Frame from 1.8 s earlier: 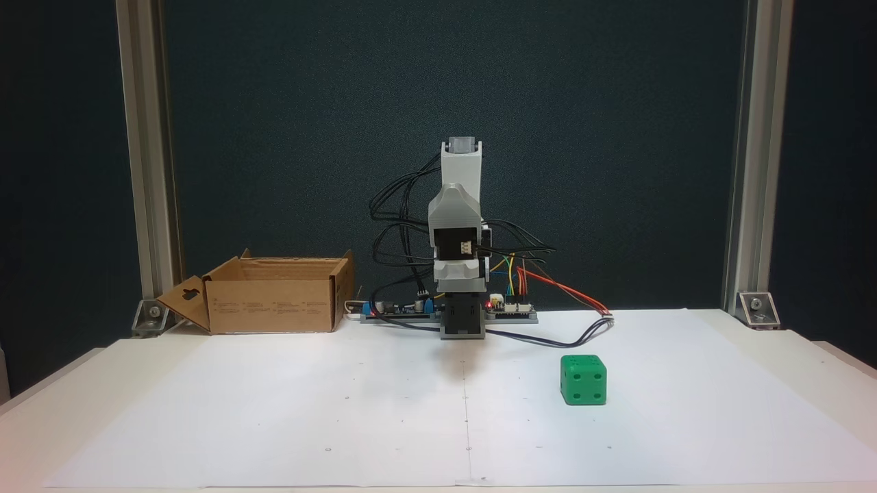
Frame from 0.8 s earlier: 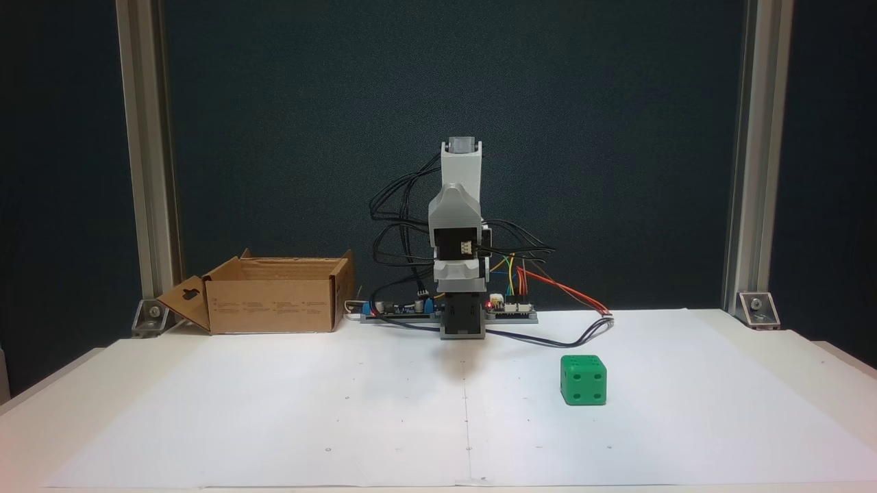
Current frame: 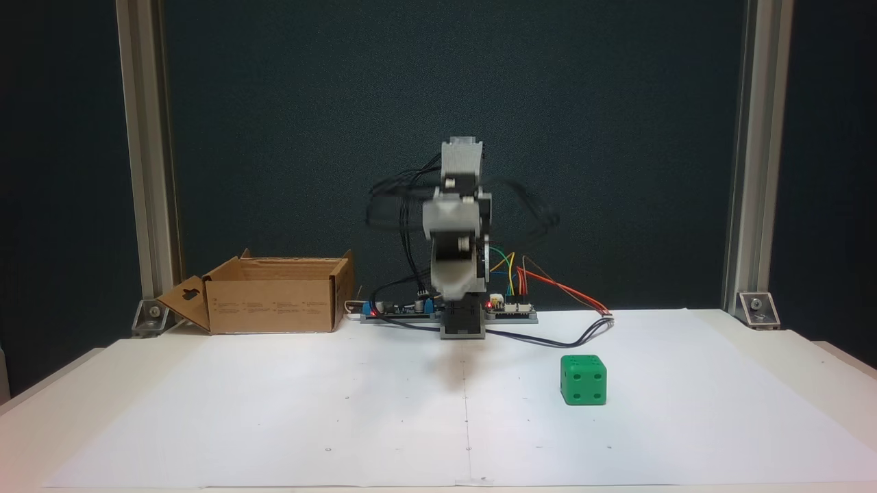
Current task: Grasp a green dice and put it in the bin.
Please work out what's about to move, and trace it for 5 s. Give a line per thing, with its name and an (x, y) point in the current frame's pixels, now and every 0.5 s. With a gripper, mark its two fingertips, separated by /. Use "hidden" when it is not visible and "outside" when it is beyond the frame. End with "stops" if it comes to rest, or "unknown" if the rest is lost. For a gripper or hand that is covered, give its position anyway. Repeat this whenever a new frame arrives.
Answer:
gripper: (455, 218)/(460, 277) (455, 232)/(460, 270) (495, 270)/(494, 272) (536, 258)/(528, 260) (541, 274)/(537, 271) (553, 280)/(550, 275) (576, 312)/(569, 301) (577, 323)/(570, 309) (586, 337)/(577, 322) (583, 346)/(577, 329) (583, 352)/(577, 333)

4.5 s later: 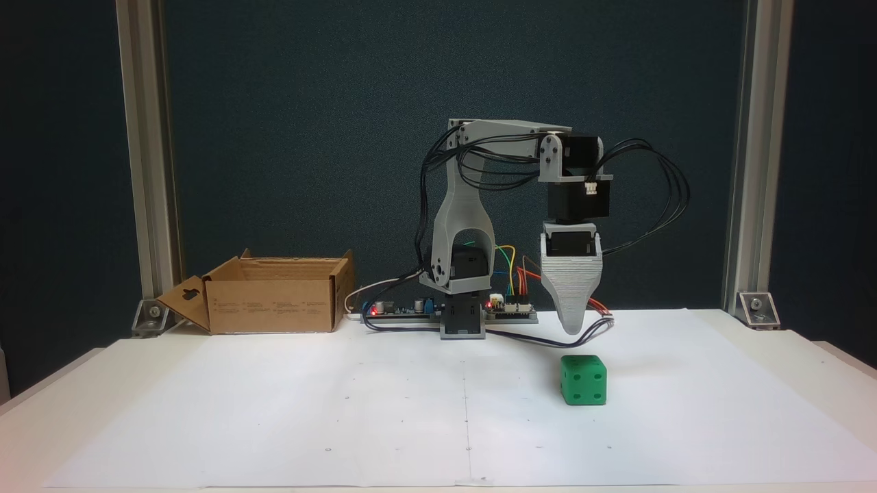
gripper: (583, 346)/(577, 329) (583, 352)/(577, 333) (599, 362)/(589, 342) (596, 368)/(586, 347) (595, 381)/(585, 357) (596, 398)/(587, 372) (591, 408)/(583, 380) (589, 412)/(582, 386) (592, 411)/(585, 389) (592, 412)/(587, 396) (587, 416)/(584, 400)

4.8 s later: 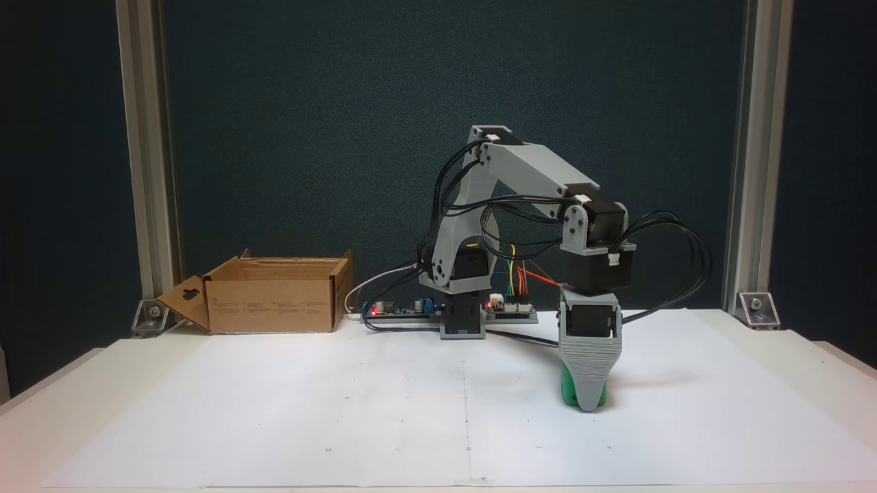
green dice: (584, 382) (584, 384) (569, 370) (495, 294) (423, 236) (360, 251) (297, 266) hidden hidden hidden hidden
gripper: (591, 415)/(587, 399) (585, 418)/(582, 401) (580, 418)/(578, 404) (527, 331)/(533, 324) (399, 255)/(417, 258) (287, 238)/(311, 242) (279, 274)/(300, 275) (245, 282)/(280, 287) (194, 150)/(232, 190) (446, 129)/(449, 185) (467, 241)/(465, 288)

